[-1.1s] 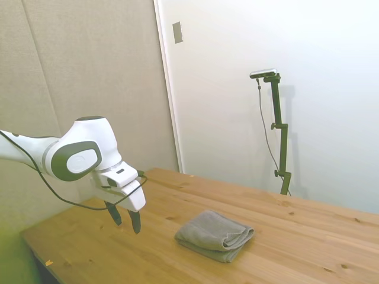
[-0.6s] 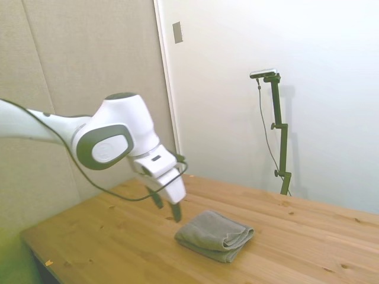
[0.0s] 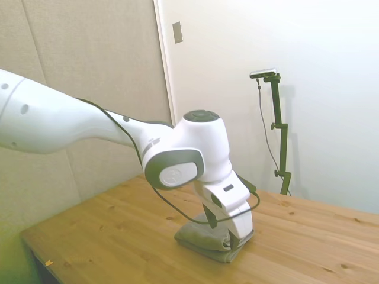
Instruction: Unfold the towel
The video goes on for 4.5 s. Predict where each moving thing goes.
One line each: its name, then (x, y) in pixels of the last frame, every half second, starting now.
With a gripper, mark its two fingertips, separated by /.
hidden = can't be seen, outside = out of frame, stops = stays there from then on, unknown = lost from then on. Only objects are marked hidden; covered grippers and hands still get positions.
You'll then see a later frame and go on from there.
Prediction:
gray towel: (214, 235) (214, 235) (214, 236) (214, 236) (214, 237) (214, 235) (209, 232) (202, 227) (198, 227) (194, 228)
gripper: (234, 246)/(216, 226) (237, 254)/(219, 233) (227, 257)/(208, 236) (225, 254)/(208, 235) (222, 249)/(212, 239) (215, 232)/(214, 231) (183, 199)/(183, 199) (167, 194)/(167, 194) (156, 195)/(156, 195) (151, 195)/(149, 195)

